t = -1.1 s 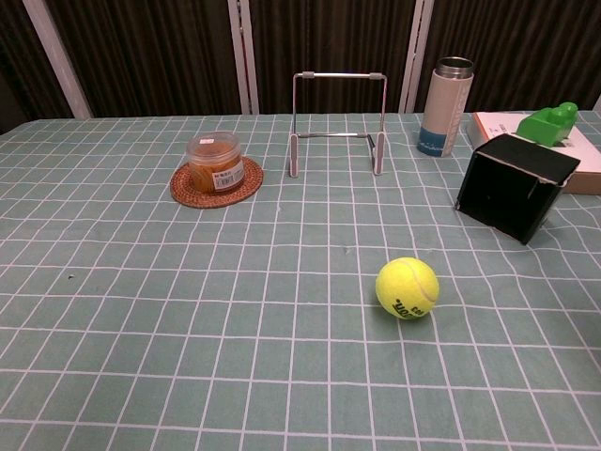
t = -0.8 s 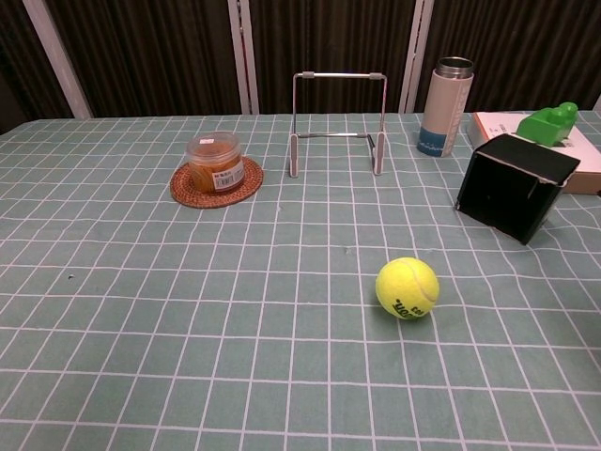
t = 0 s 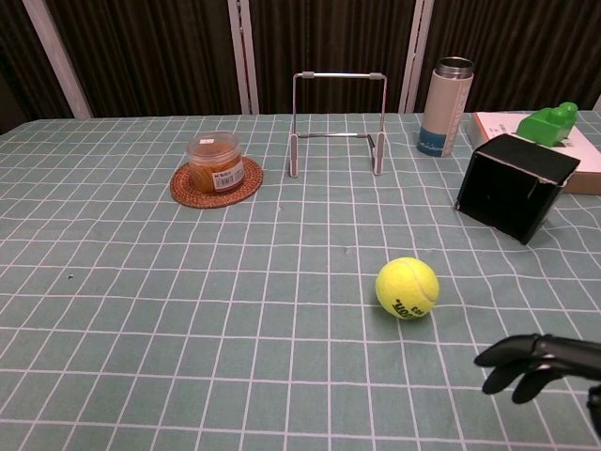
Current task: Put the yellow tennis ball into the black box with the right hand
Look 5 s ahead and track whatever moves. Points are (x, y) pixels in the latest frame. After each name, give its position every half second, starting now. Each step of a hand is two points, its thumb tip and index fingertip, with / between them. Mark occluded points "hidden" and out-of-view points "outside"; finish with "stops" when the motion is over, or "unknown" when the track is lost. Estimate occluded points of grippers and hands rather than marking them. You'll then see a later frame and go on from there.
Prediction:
yellow tennis ball: (407, 288) (407, 288) (407, 288) (407, 288) (407, 288) (405, 276) (403, 260) (407, 263) (414, 254) (438, 244) (471, 231)
five-fingered robot hand: (597, 442)/(474, 361) (472, 433)/(405, 339) (405, 409)/(358, 319) (388, 387)/(350, 306) (389, 363)/(352, 296) (396, 326)/(364, 270) (397, 299)/(369, 250) (386, 283)/(360, 241) (382, 260)/(362, 224) (398, 253)/(378, 219) (427, 249)/(402, 217)

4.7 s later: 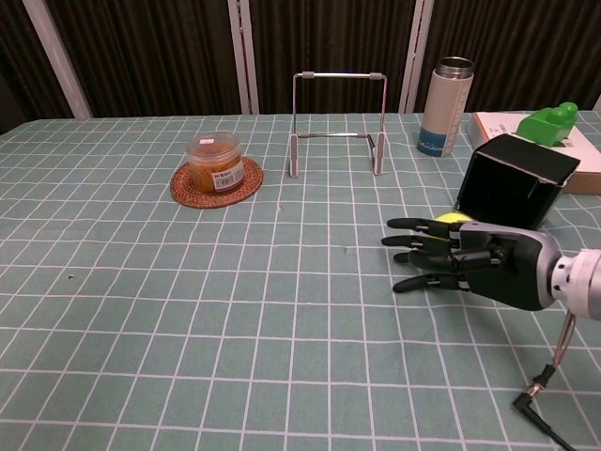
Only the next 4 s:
yellow tennis ball: (454, 239) (483, 225) hidden (501, 217) (500, 205) (505, 192) stops
five-fingered robot hand: (408, 256)/(387, 223) (440, 245)/(413, 213) (451, 245)/(419, 211) (462, 230)/(428, 197) (479, 229)/(441, 191) (495, 228)/(452, 184) (510, 248)/(454, 190) (522, 268)/(454, 198) outside

